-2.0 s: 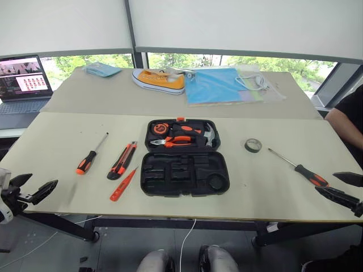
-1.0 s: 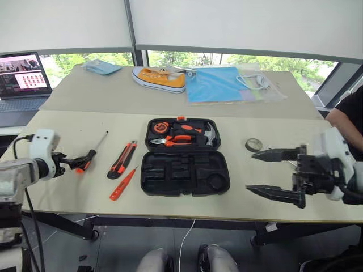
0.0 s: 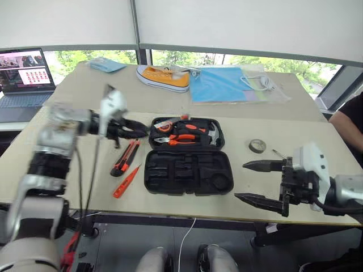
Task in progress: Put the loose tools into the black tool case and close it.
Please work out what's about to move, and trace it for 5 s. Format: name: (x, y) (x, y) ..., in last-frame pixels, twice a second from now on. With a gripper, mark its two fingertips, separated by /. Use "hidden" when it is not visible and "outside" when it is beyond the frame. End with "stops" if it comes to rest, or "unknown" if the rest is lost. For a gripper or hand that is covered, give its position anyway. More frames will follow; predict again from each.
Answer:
small black and orange screwdriver: (151, 127) (178, 152) (178, 156) stops
large black and orange screwdriver: (301, 169) (301, 169) (301, 169) (301, 169) (301, 169) (301, 169) (298, 166) (298, 165) (209, 147) (192, 160) (189, 162)
left gripper: (149, 128)/(147, 134) (168, 150)/(171, 155) (169, 151)/(171, 160) (179, 148)/(181, 152) (177, 154)/(178, 158) (178, 134)/(175, 156) (184, 146)/(180, 171) (182, 143)/(179, 168) (151, 156)/(149, 181) (146, 154)/(146, 179) (151, 150)/(157, 174)
right gripper: (242, 165)/(234, 194) (246, 165)/(235, 192) (247, 162)/(234, 188) (246, 164)/(234, 190) (260, 164)/(244, 186) (334, 165)/(309, 179) (321, 167)/(302, 178) (315, 171)/(304, 177) (226, 147)/(223, 156) (206, 156)/(206, 163) (199, 146)/(196, 168)

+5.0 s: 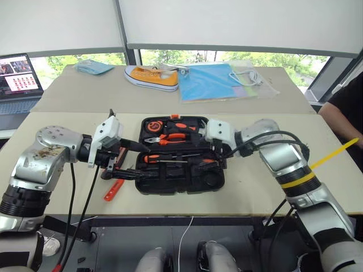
orange voltage tester pen: (123, 184) (123, 184) (123, 184) (123, 184) (123, 184) (123, 184) (124, 180) (122, 172) (120, 155) (142, 160) (164, 166)
left gripper: (151, 150)/(157, 174) (149, 149)/(154, 173) (106, 164)/(119, 182) (63, 180)/(83, 191) (101, 161)/(117, 172) (111, 172)/(125, 185) (120, 177)/(131, 186) (120, 168)/(125, 174) (119, 153)/(123, 158) (140, 157)/(142, 163) (160, 161)/(162, 168)
right gripper: (199, 146)/(196, 168) (192, 155)/(189, 159) (198, 150)/(195, 164) (205, 145)/(200, 169) (207, 149)/(200, 174) (209, 151)/(201, 176) (209, 152)/(201, 178) (210, 160)/(204, 187) (214, 163)/(208, 191) stops

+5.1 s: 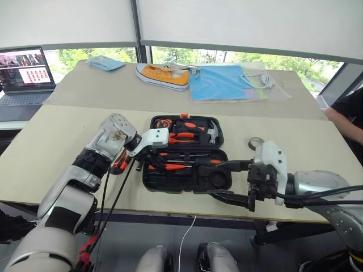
orange and black utility knife: (126, 156) (126, 156) (126, 156) (126, 156) (127, 155) (128, 155) (129, 151) (128, 144) (165, 173) (175, 181) (176, 181)
left gripper: (164, 162)/(166, 169) (163, 155)/(163, 165) (172, 159)/(174, 161) (170, 163)/(171, 165) (135, 164)/(143, 170) (99, 165)/(116, 174) (110, 153)/(124, 161) (122, 144)/(130, 152) (159, 166)/(159, 183) (176, 172)/(171, 189) (176, 171)/(174, 181)
right gripper: (215, 165)/(207, 192) (218, 163)/(207, 188) (219, 162)/(208, 186) (220, 159)/(209, 182) (210, 159)/(203, 183) (200, 159)/(196, 184) (201, 156)/(195, 181) (205, 150)/(196, 175) (212, 155)/(202, 180) (216, 156)/(204, 181) (216, 156)/(203, 180)

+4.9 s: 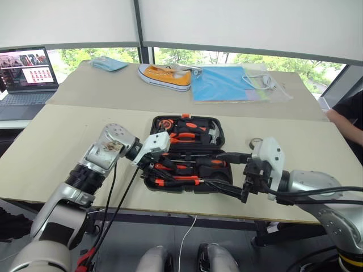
small black and orange screwdriver: (176, 157) (176, 157) (176, 157) (176, 157) (176, 157) (176, 157) (176, 157) (176, 158) (176, 162) (176, 165) (176, 168)
large black and orange screwdriver: (192, 163) (192, 163) (192, 163) (192, 163) (192, 163) (192, 163) (192, 163) (193, 164) (195, 168) (194, 172) (193, 176)
orange voltage tester pen: (167, 167) (167, 167) (167, 167) (167, 167) (167, 167) (167, 167) (167, 167) (167, 169) (167, 173) (166, 177) (165, 181)
orange and black utility knife: (176, 181) (176, 181) (176, 181) (174, 181) (174, 181) (174, 181) (174, 181) (174, 183) (174, 188) (173, 192) (172, 197)
roll of black tape: (254, 145) (254, 145) (254, 145) (254, 145) (242, 142) (221, 167) (217, 178) (217, 181) (218, 186) (218, 191) (218, 196)
black tool case: (185, 157) (185, 157) (185, 157) (185, 157) (185, 157) (185, 157) (185, 157) (185, 158) (185, 160) (185, 165) (184, 169)
left gripper: (177, 168)/(174, 180) (174, 177)/(175, 183) (176, 161)/(176, 172) (177, 137)/(181, 159) (174, 139)/(176, 163) (173, 148)/(170, 173) (158, 146)/(160, 166) (138, 150)/(141, 158) (141, 165)/(141, 169) (141, 151)/(144, 154) (141, 137)/(146, 140)
right gripper: (216, 156)/(204, 181) (219, 156)/(206, 179) (235, 152)/(222, 172) (247, 143)/(238, 154) (239, 141)/(233, 146) (217, 166)/(214, 177) (219, 164)/(215, 177) (230, 152)/(227, 157) (228, 164)/(229, 167) (231, 150)/(224, 156) (234, 135)/(220, 144)

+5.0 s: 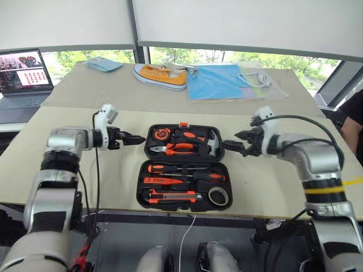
small black and orange screwdriver: (176, 168) (174, 170) (175, 164) (179, 144) hidden hidden hidden hidden hidden hidden hidden
large black and orange screwdriver: (193, 176) (191, 177) (191, 171) (195, 151) hidden hidden hidden hidden hidden hidden hidden
orange voltage tester pen: (165, 181) (163, 183) (164, 176) (168, 155) hidden hidden hidden hidden hidden hidden hidden
orange and black utility knife: (172, 197) (171, 198) (171, 190) (175, 168) hidden hidden hidden hidden hidden hidden hidden
roll of black tape: (218, 196) (217, 197) (215, 190) (216, 168) hidden hidden hidden hidden hidden hidden hidden
black tool case: (184, 169) (182, 170) (182, 161) (186, 135) (185, 150) (188, 158) (193, 157) (199, 156) stops
left gripper: (141, 137)/(146, 140) (148, 138)/(148, 141) (147, 131)/(147, 134) (142, 109)/(144, 115) (104, 119)/(119, 126) (95, 122)/(114, 130) (119, 127)/(132, 134) (143, 133)/(149, 137) (170, 139)/(171, 142) (196, 150)/(197, 153) (196, 150)/(197, 153)
right gripper: (234, 135)/(220, 144) (218, 138)/(217, 142) (220, 132)/(219, 137) (230, 117)/(228, 126) (243, 142)/(235, 153) (243, 170)/(234, 182) (241, 167)/(235, 175) (238, 163)/(236, 167) (236, 165)/(235, 167) (225, 169)/(225, 172) (224, 163)/(223, 166)

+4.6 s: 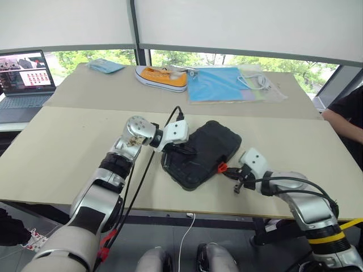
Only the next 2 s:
right gripper: (223, 169)/(222, 172) (224, 162)/(223, 164) (225, 154)/(224, 156) (226, 160)/(226, 162) (220, 161)/(220, 163)

